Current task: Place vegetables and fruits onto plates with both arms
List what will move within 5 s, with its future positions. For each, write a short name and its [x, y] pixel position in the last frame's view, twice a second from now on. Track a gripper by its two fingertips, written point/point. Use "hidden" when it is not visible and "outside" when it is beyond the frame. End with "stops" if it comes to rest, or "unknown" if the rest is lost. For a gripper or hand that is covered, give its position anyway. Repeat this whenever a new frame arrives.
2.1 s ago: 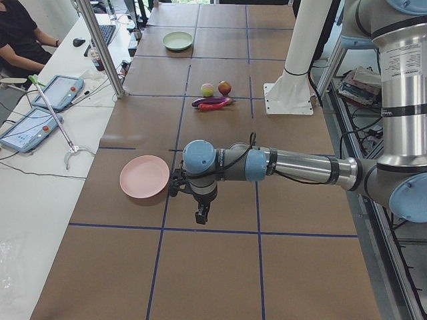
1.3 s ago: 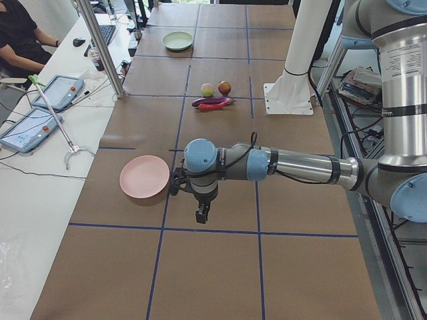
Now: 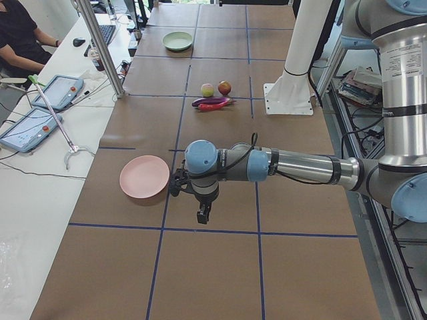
yellow-green peach: [207, 90] [207, 90] [207, 90] [207, 90] [207, 90] [207, 90] [206, 88] [196, 69] [185, 47] [177, 32] [177, 31]
robot's left gripper: [206, 219]/[212, 196] [205, 218]/[212, 195] [205, 218]/[211, 195] [205, 218]/[212, 196] [206, 216]/[212, 194] [205, 213]/[211, 191] [203, 205]/[208, 183] [199, 163]/[202, 144] [206, 121]/[208, 105] [215, 106]/[215, 93] [213, 103]/[213, 91]
robot's right gripper: [225, 9]/[225, 5] [213, 26]/[213, 22] [211, 55]/[210, 50] [206, 80]/[204, 73] [206, 90]/[204, 82] [207, 95]/[206, 87] [207, 95]/[206, 88] [193, 69]/[194, 64] [182, 44]/[185, 39] [177, 37]/[180, 31] [178, 36]/[180, 30]

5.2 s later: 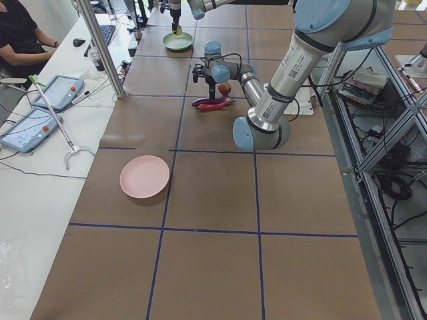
purple eggplant: [213, 101] [213, 101] [213, 101] [213, 101] [205, 101] [192, 101] [177, 105] [152, 142] [131, 174] [133, 185] [133, 185]
robot's left gripper: [212, 102]/[212, 91] [212, 103]/[212, 94] [213, 104]/[213, 96] [214, 105]/[214, 97] [214, 101]/[214, 97] [204, 89]/[204, 85] [179, 108]/[178, 103] [148, 150]/[148, 146] [132, 177]/[133, 172] [128, 175]/[130, 161] [132, 167]/[132, 152]
robot's right gripper: [178, 35]/[180, 30] [178, 33]/[180, 26] [178, 32]/[180, 25] [179, 32]/[181, 25] [180, 31]/[181, 24] [180, 27]/[181, 21] [188, 25]/[191, 22] [205, 46]/[211, 44] [224, 71]/[231, 68] [224, 82]/[232, 77] [224, 88]/[232, 81]

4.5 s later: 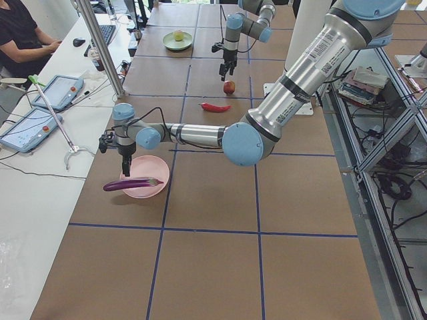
red pomegranate: [229, 87] [229, 87] [230, 87] [228, 84] [218, 74] [208, 63] [198, 52] [187, 40] [178, 31] [179, 35] [180, 39]
red chili pepper: [216, 108] [216, 108] [216, 108] [216, 108] [216, 108] [216, 108] [216, 108] [216, 108] [211, 109] [186, 116] [164, 125]
robot's left gripper: [128, 176]/[130, 162] [132, 167]/[132, 152] [133, 165]/[132, 150] [133, 162]/[132, 147] [137, 156]/[135, 142] [166, 129]/[164, 115] [199, 112]/[200, 99] [205, 113]/[209, 103] [207, 110]/[208, 106] [186, 108]/[187, 104] [151, 131]/[152, 127]
robot's right gripper: [224, 82]/[232, 77] [224, 88]/[232, 81] [226, 89]/[234, 81] [226, 91]/[235, 83] [227, 92]/[235, 84] [215, 78]/[223, 72] [196, 58]/[203, 51] [185, 44]/[190, 37] [179, 37]/[183, 28] [179, 40]/[182, 32] [182, 46]/[185, 37]

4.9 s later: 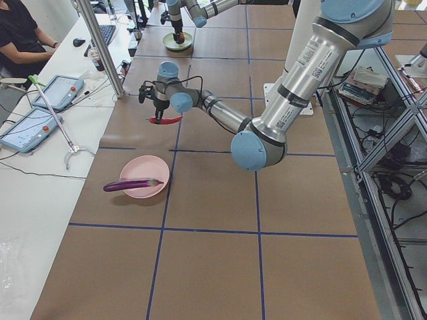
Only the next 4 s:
red chili pepper: [165, 121] [160, 139] [154, 158] [149, 177] stops
robot's left gripper: [157, 124]/[158, 120] [138, 154]/[139, 150] [133, 171]/[135, 165] [137, 169]/[141, 154] [147, 167]/[151, 149] [154, 178]/[163, 159] [166, 185]/[177, 165] [191, 206]/[200, 183] [196, 220]/[202, 195]
robot's right gripper: [181, 45]/[184, 37] [183, 45]/[186, 36] [194, 34]/[196, 27] [213, 23]/[216, 17] [219, 13]/[221, 7] [223, 4]/outside outside stops

